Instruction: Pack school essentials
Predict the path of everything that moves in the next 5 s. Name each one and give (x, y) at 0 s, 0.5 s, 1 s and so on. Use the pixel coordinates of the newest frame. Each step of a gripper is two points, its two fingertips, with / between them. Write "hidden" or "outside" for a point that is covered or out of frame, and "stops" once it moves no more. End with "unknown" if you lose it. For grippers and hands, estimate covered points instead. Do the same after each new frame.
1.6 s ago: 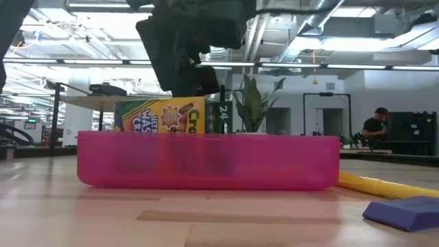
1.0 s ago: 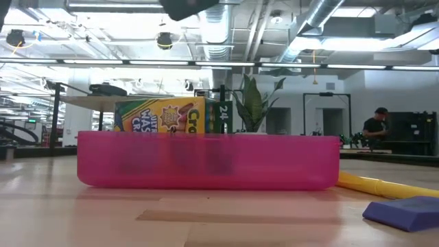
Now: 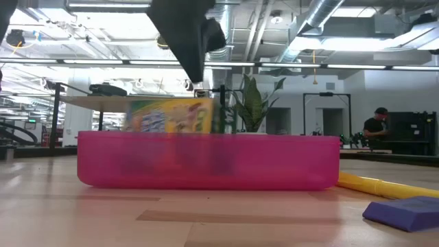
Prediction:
yellow and green crayon box: (180, 135) (180, 135) (180, 135) (188, 139) (190, 146) (189, 147) (186, 151) (182, 156) stops
robot's left gripper: (205, 75)/(205, 75) (156, 21)/(156, 21) (117, 122)/(117, 122) (171, 104)/(171, 104) (206, 108)/(206, 108) (198, 110)/(198, 110) (183, 113)/(183, 113) outside (36, 72)/outside (15, 82)/outside outside

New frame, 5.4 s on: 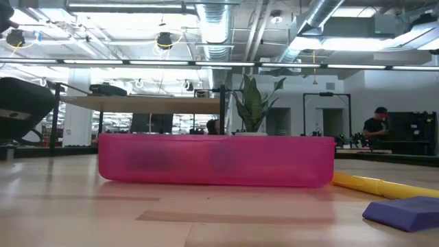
translucent pink pencil case: (216, 160) (216, 160) (216, 160) (216, 160) (216, 160) (216, 160) (216, 160) (216, 160) (216, 160) (214, 160) (206, 160)
orange pencil: hidden (21, 115) (157, 58) (203, 78) (216, 126) (215, 156) (214, 174) (214, 174) (214, 174) (212, 174) (204, 173)
yellow highlighter: (399, 191) (399, 191) (399, 191) (399, 191) (399, 191) (399, 191) (399, 191) (399, 191) (399, 191) (397, 191) (390, 190)
robot's left gripper: outside (15, 97)/(15, 97) (198, 43)/(198, 43) (227, 78)/(227, 78) (239, 126)/(239, 126) (236, 135)/(238, 134) (308, 20)/outside outside outside (422, 155)/(418, 160) (392, 176)/(388, 181)

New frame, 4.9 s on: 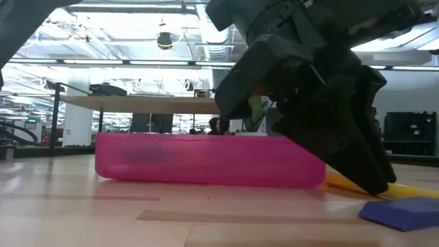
translucent pink pencil case: (210, 160) (191, 158) stops
yellow and green crayon box: (177, 156) (162, 155) stops
orange pencil: (208, 174) (191, 172) stops
yellow highlighter: (393, 191) (380, 189) (383, 191) (383, 191) (376, 156) (367, 112) (358, 67) (275, 76) (225, 122) (212, 172) (212, 172)
robot's left gripper: (396, 171)/(389, 177) (387, 179)/(386, 179) outside outside outside outside outside (305, 48)/(305, 48) (263, 124)/(263, 124) (266, 117)/(273, 116) (403, 36)/outside

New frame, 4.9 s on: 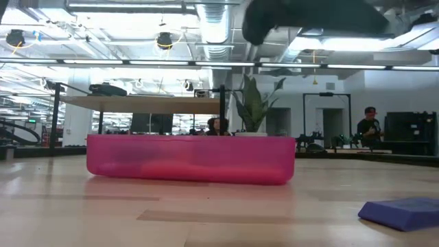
translucent pink pencil case: (191, 158) (191, 158) (193, 159) (190, 147) (197, 157) stops
yellow and green crayon box: (162, 155) (162, 155) (163, 156) (156, 142) (161, 153) stops
orange pencil: (191, 170) (191, 170) (192, 170) (189, 161) (194, 166) stops
yellow highlighter: (212, 172) (212, 172) (213, 172) (213, 169) (219, 172) stops
purple eraser: (407, 213) (407, 213) (407, 213) (399, 209) (406, 191) (409, 208) (409, 208) (413, 210) (419, 209) (421, 183) (426, 173)
robot's left gripper: (394, 19)/outside (413, 110)/outside (412, 172)/outside (418, 219)/(422, 221) outside outside outside (437, 191)/outside outside outside (406, 62)/(406, 62)

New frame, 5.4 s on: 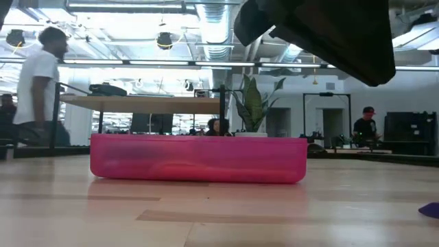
purple eraser: (438, 211) (438, 211) (438, 211) (438, 211) (438, 211) (438, 211) (438, 211) (438, 211) (438, 210) (438, 200) hidden
robot's left gripper: (393, 61)/(394, 61) (417, 45)/outside (427, 69)/outside outside outside outside outside outside outside outside outside

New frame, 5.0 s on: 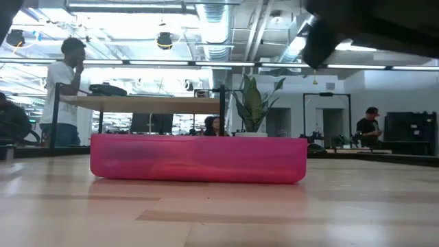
purple eraser: hidden hidden hidden hidden hidden hidden (396, 211) (395, 208) (395, 204) (394, 200) (399, 216)
robot's left gripper: outside (436, 40)/(436, 39) (391, 77)/outside (355, 95)/(398, 84) (392, 102)/outside (408, 167)/outside (381, 153)/outside (384, 170)/(437, 183) (387, 223)/(413, 234) (423, 185)/(424, 185) (398, 105)/(398, 105)

